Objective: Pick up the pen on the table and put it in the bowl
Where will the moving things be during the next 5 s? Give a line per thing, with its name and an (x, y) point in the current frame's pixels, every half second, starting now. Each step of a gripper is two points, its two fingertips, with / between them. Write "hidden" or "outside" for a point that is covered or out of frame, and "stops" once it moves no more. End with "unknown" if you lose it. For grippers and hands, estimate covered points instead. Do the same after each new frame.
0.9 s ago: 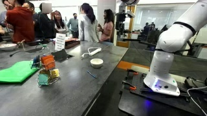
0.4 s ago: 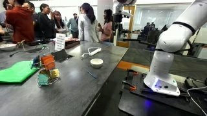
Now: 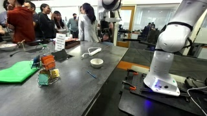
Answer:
blue pen: (92, 74) (92, 74) (92, 74) (92, 74) (92, 74) (92, 74) (92, 74) (92, 74) (92, 75) (93, 69) (94, 60)
gripper: (109, 40)/(102, 42) (99, 50)/(92, 52) (95, 59)/(87, 62) (96, 66)/(89, 70) (94, 69)/(87, 73) (93, 69)/(86, 73) (93, 70)/(86, 73) (91, 72)/(87, 73) (89, 72)/(88, 73) (91, 67)/(90, 68) (91, 57)/(90, 58)

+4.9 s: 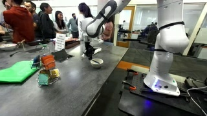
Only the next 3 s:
blue pen: (94, 61) (94, 58) (93, 56) (94, 58) (94, 59) stops
gripper: (91, 59)/(90, 60) (91, 53)/(90, 53) (91, 53)/(90, 53) (91, 53)/(90, 54) (92, 55)/(91, 55) (92, 56)/(91, 56) (94, 54)/(90, 56)

